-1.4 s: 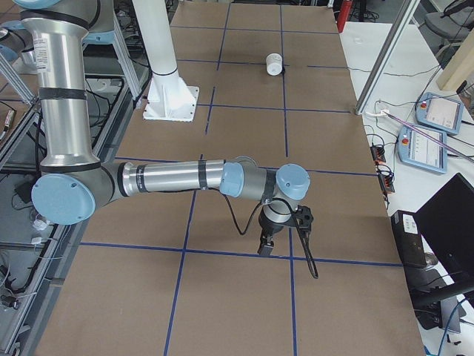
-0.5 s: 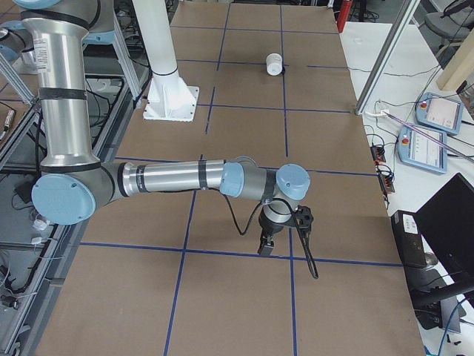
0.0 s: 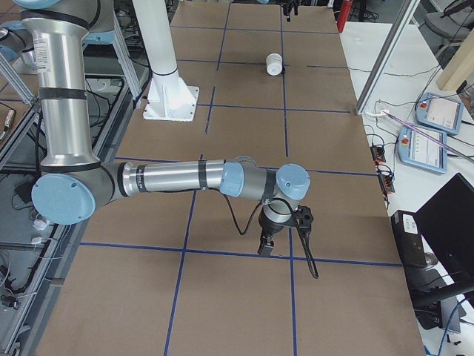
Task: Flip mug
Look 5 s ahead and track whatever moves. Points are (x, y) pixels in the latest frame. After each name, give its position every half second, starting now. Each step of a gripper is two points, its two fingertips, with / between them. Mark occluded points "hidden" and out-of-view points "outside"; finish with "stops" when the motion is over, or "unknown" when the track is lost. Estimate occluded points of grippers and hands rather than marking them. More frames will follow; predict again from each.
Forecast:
robot's left gripper: (292, 19)/(285, 25) (286, 35)/(282, 39) (282, 41)/(281, 43) (277, 46)/(279, 45) (276, 53)/(279, 50) (274, 58)/(279, 53) (273, 63)/(278, 58) (275, 65)/(277, 62) (276, 64)/(276, 64) (274, 63)/(275, 63) (278, 65)/(279, 65)

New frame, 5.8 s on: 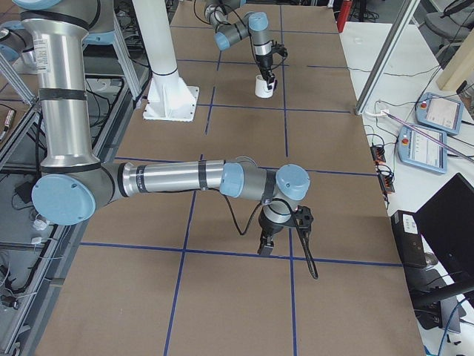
white mug with black handle: (264, 87) (259, 93) (256, 97) stops
robot's left gripper: (267, 90)/(268, 91) (260, 99)/(260, 100) (258, 102)/(258, 103) (256, 103)/(257, 105) (254, 95)/(257, 105) (262, 75)/(263, 85) (280, 45)/(277, 54) (291, 26)/(285, 35) (292, 11)/(287, 20) (278, 4)/(276, 10) (270, 1)/(269, 6)

